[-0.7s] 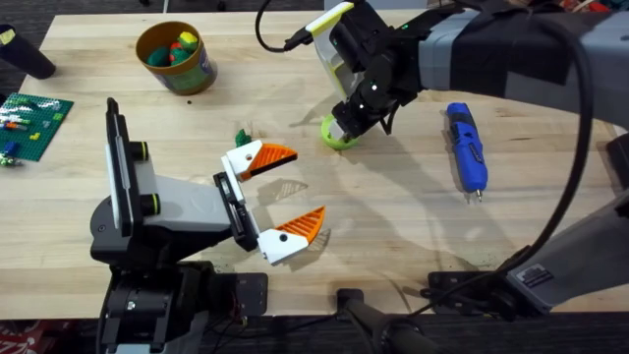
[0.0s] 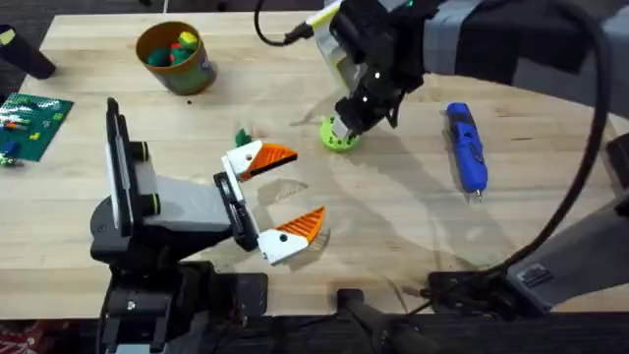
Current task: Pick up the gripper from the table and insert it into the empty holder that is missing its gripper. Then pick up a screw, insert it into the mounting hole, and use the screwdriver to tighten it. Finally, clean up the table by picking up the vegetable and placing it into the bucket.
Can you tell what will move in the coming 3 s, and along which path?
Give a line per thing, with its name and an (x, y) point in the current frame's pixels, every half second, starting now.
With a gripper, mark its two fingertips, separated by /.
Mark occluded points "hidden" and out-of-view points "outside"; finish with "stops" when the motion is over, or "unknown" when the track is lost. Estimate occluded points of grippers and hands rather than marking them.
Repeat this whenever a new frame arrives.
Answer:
small dark screw: hidden hidden hidden hidden hidden (352, 129) (365, 88)
right gripper: (342, 139)/(349, 138) (343, 138)/(350, 136) (341, 146)/(347, 144) (342, 146)/(347, 144) (344, 141)/(349, 140) (348, 129)/(354, 128) (361, 89)/(368, 88)

